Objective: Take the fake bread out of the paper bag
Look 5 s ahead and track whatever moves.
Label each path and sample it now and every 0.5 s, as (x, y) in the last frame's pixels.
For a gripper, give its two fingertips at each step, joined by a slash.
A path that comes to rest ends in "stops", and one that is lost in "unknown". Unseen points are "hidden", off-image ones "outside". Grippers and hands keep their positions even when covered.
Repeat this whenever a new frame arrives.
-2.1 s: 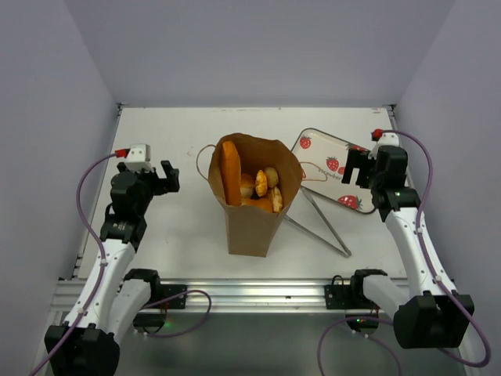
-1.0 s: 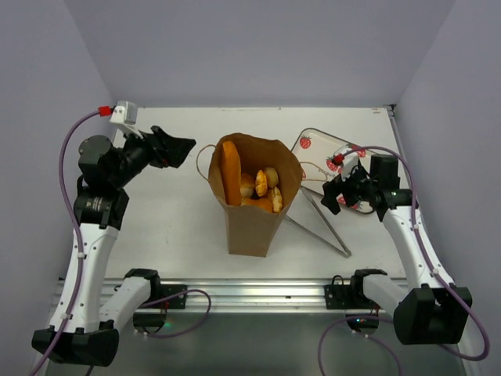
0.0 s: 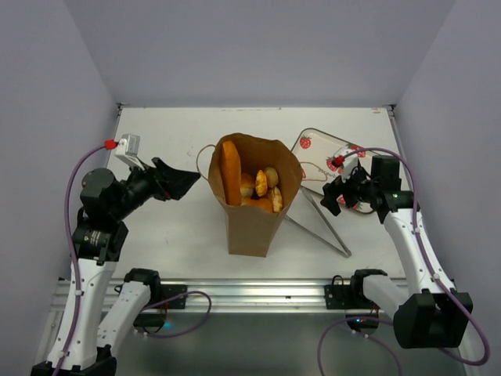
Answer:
brown paper bag: (254, 192) (254, 192) (254, 192) (255, 193) (233, 186) (196, 167) (185, 152) (185, 157) stops
long orange baguette: (231, 179) (231, 179) (231, 179) (235, 179) (222, 168) (199, 147) (197, 138) (201, 148) (203, 152) stops
braided golden bread: (261, 185) (261, 185) (261, 185) (264, 184) (241, 183) (203, 170) (198, 158) (199, 166) (199, 169) stops
round orange-brown bun: (258, 206) (258, 206) (258, 206) (257, 205) (230, 198) (189, 177) (186, 161) hidden hidden hidden hidden
small pale bread roll: (270, 177) (270, 177) (270, 177) (275, 178) (253, 177) (212, 163) (201, 146) hidden hidden hidden hidden
robot's left gripper: (180, 171)/(199, 172) (188, 174)/(206, 173) (206, 173)/(223, 172) (218, 173)/(222, 173) (212, 156)/(212, 157) (173, 125)/(173, 125) (185, 130)/(185, 130) (191, 137)/(192, 137) stops
robot's right gripper: (321, 202)/(339, 184) (321, 202)/(339, 184) (321, 203)/(339, 185) (321, 203)/(339, 185) (321, 203)/(339, 185) (320, 203)/(338, 185) (318, 206)/(335, 187) (322, 211)/(336, 191) (325, 247)/(332, 222) (330, 252)/(340, 229) (326, 249)/(338, 228)

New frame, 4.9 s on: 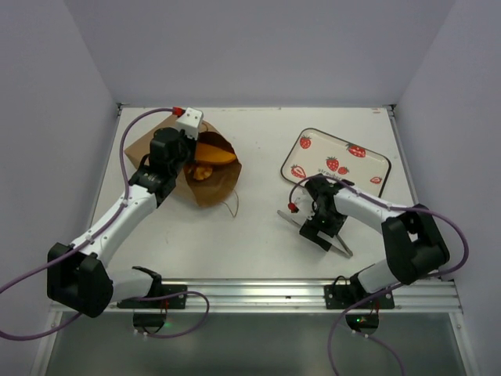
long orange baguette: (203, 153) (203, 153) (203, 154) (203, 154) (202, 155) (202, 156) (202, 156) (202, 158) (203, 160) stops
metal tongs: (319, 226) (316, 225) (299, 200) (289, 197) (287, 196) (287, 196) (288, 195) (285, 197) (276, 193) (268, 189) (268, 183)
robot's right gripper: (326, 249)/(338, 228) (326, 244)/(332, 234) (307, 215)/(312, 206) (296, 214)/(305, 202) (295, 213)/(303, 202) (293, 213)/(304, 200) (298, 206)/(299, 204) (309, 196)/(311, 193) (296, 196)/(297, 192) (283, 196)/(284, 188) (274, 189)/(276, 180)

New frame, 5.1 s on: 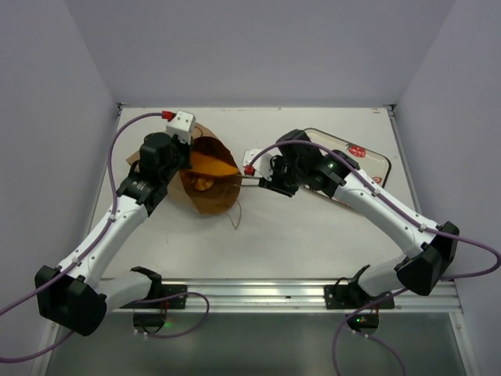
brown paper bag: (186, 167) (187, 167) (188, 167) (188, 168) (188, 168) (188, 168) (190, 168) (195, 161) (192, 153) (190, 148) (188, 144)
long orange baguette: (204, 163) (204, 167) (205, 168) (206, 170) (206, 172) (205, 174) (208, 171) (219, 161) (226, 167) (247, 154) (271, 138)
braided golden bread: (201, 180) (202, 181) (202, 181) (203, 182) (203, 182) (203, 182) (204, 179) (204, 163) (200, 150) (198, 146) (197, 146)
metal tongs: (268, 183) (249, 183) (247, 181) (245, 182) (241, 183) (238, 184) (249, 181) (281, 175) (294, 182) (318, 182) (339, 180)
round orange-brown bun: hidden hidden hidden hidden hidden hidden hidden (191, 171) (188, 163) (185, 158) (182, 156)
small pale bread roll: hidden hidden hidden hidden hidden (210, 162) (211, 160) (211, 151) (208, 146) (206, 140) (203, 138)
robot's left gripper: (190, 145)/(190, 145) (191, 146)/(191, 146) (191, 146)/(192, 146) (191, 147)/(192, 147) (191, 146)/(191, 146) (192, 146)/(192, 146) (190, 143)/(190, 143) (190, 132)/(190, 132) (181, 121)/(182, 121) (176, 114)/(176, 114) (174, 113)/(175, 113)
robot's right gripper: (274, 188)/(276, 179) (264, 187)/(265, 175) (268, 181)/(269, 168) (264, 183)/(266, 169) (262, 187)/(264, 173) (260, 188)/(261, 178) (266, 184)/(268, 173) (289, 183)/(292, 173) (304, 190)/(307, 180) (324, 193)/(328, 183) (346, 190)/(352, 181)

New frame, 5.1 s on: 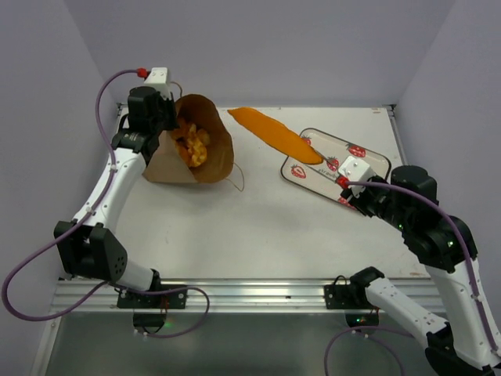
brown paper bag: (188, 143) (189, 152) (189, 164) (189, 167) (190, 167) (191, 168) (196, 166) (200, 165) stops
long orange baguette: (276, 136) (302, 139) (325, 156) (336, 163) (339, 165) stops
braided golden bread: (196, 146) (197, 155) (196, 168) (196, 171) (197, 171) (199, 172) (206, 171) (211, 170) (213, 172) stops
metal tongs: (343, 180) (351, 179) (359, 183) (367, 189) (370, 190) (373, 181) (311, 188) (264, 193) (245, 188) stops
round orange-brown bun: (182, 155) (181, 161) (179, 173) (180, 175) (180, 175) (183, 175) (189, 173) (193, 172) stops
small pale bread roll: (203, 137) (204, 144) (204, 156) (205, 158) (206, 158) (208, 159) (215, 159) (221, 159) (224, 160) stops
robot's left gripper: (175, 112)/(175, 112) (179, 125)/(180, 125) (178, 138)/(178, 138) (179, 139)/(180, 140) (180, 140)/(181, 140) (183, 141)/(183, 141) (191, 140)/(191, 140) (197, 141)/(198, 141) stops
robot's right gripper: (348, 190)/(355, 181) (354, 192)/(361, 184) (373, 195)/(381, 189) (377, 208)/(385, 203) (375, 208)/(387, 201) (377, 190)/(389, 183) (342, 179)/(350, 169) (268, 205)/(267, 193) (255, 190)/(253, 179) (257, 190)/(254, 179) (261, 195)/(258, 184)

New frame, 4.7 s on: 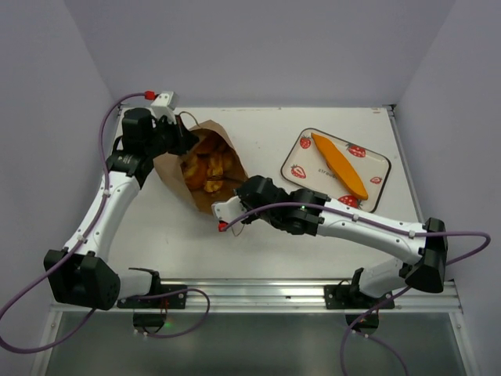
brown paper bag: (200, 167) (201, 166) (200, 167) (201, 164) (203, 159) (202, 156) (202, 159) (201, 165) stops
braided golden bread: (214, 173) (215, 172) (213, 169) (219, 159) (235, 151) (269, 124) (297, 127) (301, 149) (302, 163) stops
metal tongs: (244, 186) (240, 186) (235, 185) (270, 172) (290, 169) (320, 155) (340, 155) (334, 172) (330, 186) stops
round orange-brown bun: (195, 174) (196, 174) (195, 173) (195, 174) (200, 168) (202, 164) (200, 164) (195, 169) stops
small pale bread roll: (226, 161) (227, 161) (226, 162) (219, 151) (219, 144) (215, 142) (211, 140) hidden hidden hidden hidden
robot's left gripper: (198, 138)/(198, 138) (199, 138)/(199, 138) (199, 139)/(199, 139) (196, 129)/(196, 129) (197, 127)/(197, 127) (192, 125)/(193, 125) (189, 137)/(189, 137) (191, 148)/(191, 148) stops
robot's right gripper: (258, 194)/(256, 182) (258, 192)/(254, 181) (251, 189)/(250, 185) (281, 177)/(281, 171) (296, 179)/(298, 172) (331, 164)/(335, 158) (345, 171)/(350, 166) (341, 190)/(344, 185) (338, 190)/(340, 185) (341, 204)/(343, 199) (340, 197)/(341, 192)

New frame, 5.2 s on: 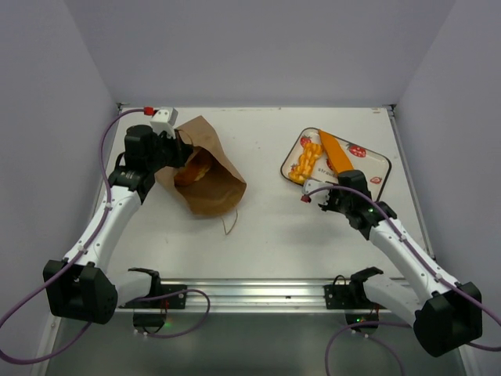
brown paper bag: (200, 168) (200, 168) (200, 168) (200, 168) (200, 168) (200, 169) (199, 171) (198, 175) stops
metal tongs: (329, 186) (329, 186) (321, 187) (299, 188) (272, 189) (245, 190) (226, 191) (215, 192) (208, 191) stops
round orange-brown bun: (193, 171) (193, 171) (193, 171) (193, 171) (193, 172) (193, 172) (192, 175) (191, 179) stops
robot's left gripper: (191, 149)/(191, 149) (191, 149)/(191, 149) (192, 150)/(192, 150) (199, 152)/(199, 152) (201, 149)/(202, 149) (200, 149)/(200, 150) (189, 157)/(189, 157) (190, 162)/(190, 162) (190, 166)/(191, 166) stops
robot's right gripper: (339, 198)/(341, 191) (337, 201)/(342, 188) (332, 201)/(337, 189) (306, 206)/(308, 195) (263, 209)/(263, 198) (243, 194)/(243, 184) (228, 194)/(227, 183) (221, 198)/(219, 186) (221, 195)/(220, 191) (224, 200)/(223, 191) (224, 197)/(223, 186)

